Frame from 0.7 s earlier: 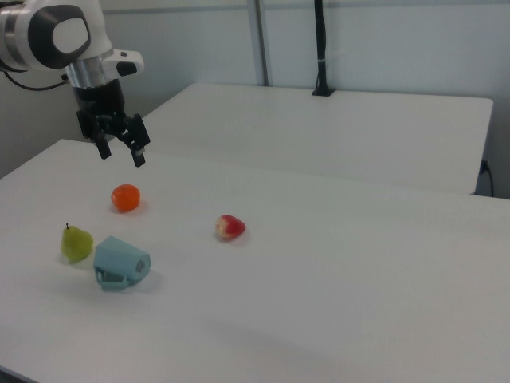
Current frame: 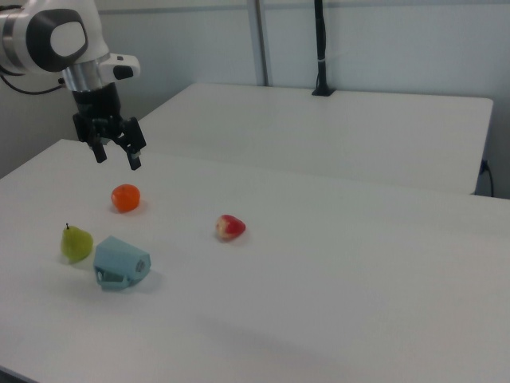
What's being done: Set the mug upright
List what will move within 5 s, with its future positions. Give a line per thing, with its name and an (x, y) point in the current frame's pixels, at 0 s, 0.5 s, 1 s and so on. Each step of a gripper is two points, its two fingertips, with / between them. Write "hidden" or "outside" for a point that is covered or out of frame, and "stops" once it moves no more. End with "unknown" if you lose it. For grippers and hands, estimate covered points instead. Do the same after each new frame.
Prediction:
light blue mug: (121, 263) (121, 263) (121, 263) (121, 263) (121, 263) (122, 258) (123, 248) (115, 233) (117, 231) (127, 242) (127, 241)
black robot gripper: (101, 161)/(135, 168) (88, 189)/(117, 187) (85, 220)/(108, 211) (93, 241)/(110, 231) (103, 253)/(116, 245) (113, 254)/(122, 248) (124, 244)/(128, 242) (121, 230)/(126, 229) (124, 228)/(132, 228) (134, 238)/(145, 238) (126, 220)/(153, 221)

